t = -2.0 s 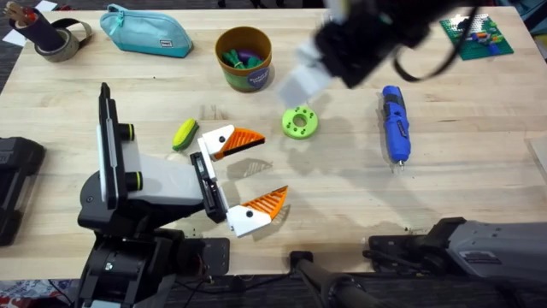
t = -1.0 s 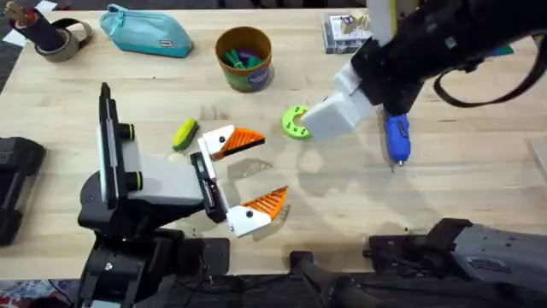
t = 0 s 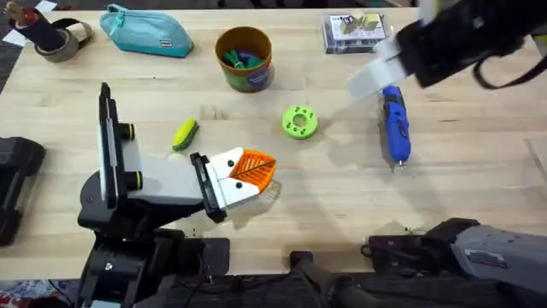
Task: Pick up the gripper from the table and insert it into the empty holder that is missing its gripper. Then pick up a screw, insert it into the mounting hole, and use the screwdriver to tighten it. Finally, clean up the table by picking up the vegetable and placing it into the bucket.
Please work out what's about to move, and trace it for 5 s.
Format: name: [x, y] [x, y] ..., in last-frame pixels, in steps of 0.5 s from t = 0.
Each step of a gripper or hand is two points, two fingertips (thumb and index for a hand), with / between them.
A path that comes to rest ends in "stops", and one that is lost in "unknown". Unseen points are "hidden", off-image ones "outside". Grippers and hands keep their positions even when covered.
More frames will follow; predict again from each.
blue electric screwdriver: [396, 126] [396, 126] [396, 126] [396, 126] [396, 126] [395, 125] [394, 125] [396, 99] [400, 33] hidden hidden
right gripper: [351, 93]/[388, 91] [393, 102]/[441, 105] [397, 107]/[444, 113] [378, 110]/[419, 114] [370, 115]/[409, 116] [376, 116]/[406, 117] [381, 117]/[403, 117] [381, 117]/[403, 117] outside outside outside

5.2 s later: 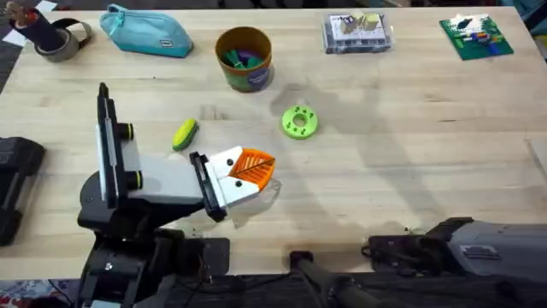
blue electric screwdriver: hidden [229, 6] [221, 20] [198, 31] [193, 37] [188, 43] [187, 55] [188, 67] [193, 75] [199, 81] [200, 84]
right gripper: outside outside outside outside [159, 9]/[167, 0] [152, 25]/[161, 2] [161, 55]/[171, 15] [171, 79]/[179, 40] [180, 93]/[187, 54] [187, 99]/[193, 60] [189, 103]/[195, 62]

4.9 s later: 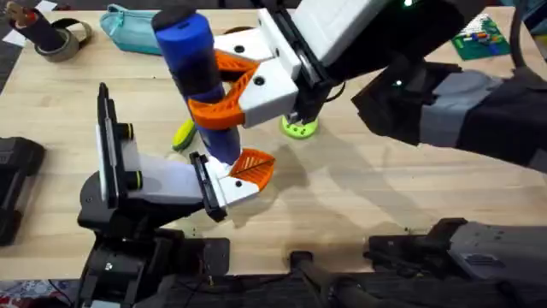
blue electric screwdriver: [200, 84] [200, 84] [200, 85] [198, 87] [198, 87] [198, 87] [194, 76] [183, 35] [225, 27] [352, 24] [379, 65]
right gripper: [189, 103]/[195, 62] [189, 103]/[195, 63] [189, 104]/[195, 64] [187, 107]/[193, 66] [187, 106]/[193, 66] [186, 106]/[193, 66] [177, 86]/[184, 53] [143, 7]/[154, 0] [188, 1]/[204, 0] [321, 13]/[343, 9] [355, 68]/[369, 53]

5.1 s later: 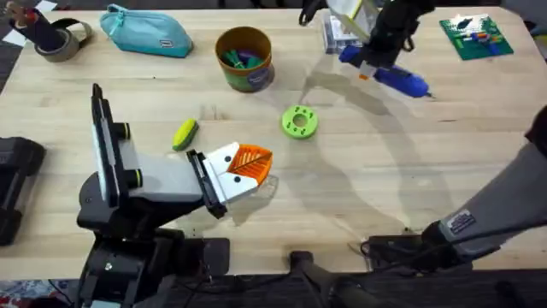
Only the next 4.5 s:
blue electric screwdriver: [385, 73] [377, 87] [370, 101] [370, 101] [370, 101] [370, 101] [370, 101] [370, 101] [366, 106] [348, 131]
left gripper: [272, 151]/[273, 154] [266, 142]/[279, 165] [260, 133]/[285, 176] [221, 90]/[263, 116] [209, 75]/[246, 87] [214, 79]/[235, 80] [209, 79]/[232, 79] [195, 77]/[227, 79] [162, 73]/[217, 82] [156, 79]/[209, 86]
right gripper: [362, 79]/[374, 62] [353, 90]/[368, 71] [345, 101]/[362, 81] [371, 44]/[389, 42] [385, 43]/[401, 47] [390, 72]/[402, 75] [389, 73]/[410, 73] [390, 77]/[426, 69] [394, 89]/[454, 69] [396, 99]/[453, 80]
human hand: outside outside outside outside outside outside outside [359, 163]/[366, 152] [352, 112]/[371, 95] [340, 140]/[359, 126]

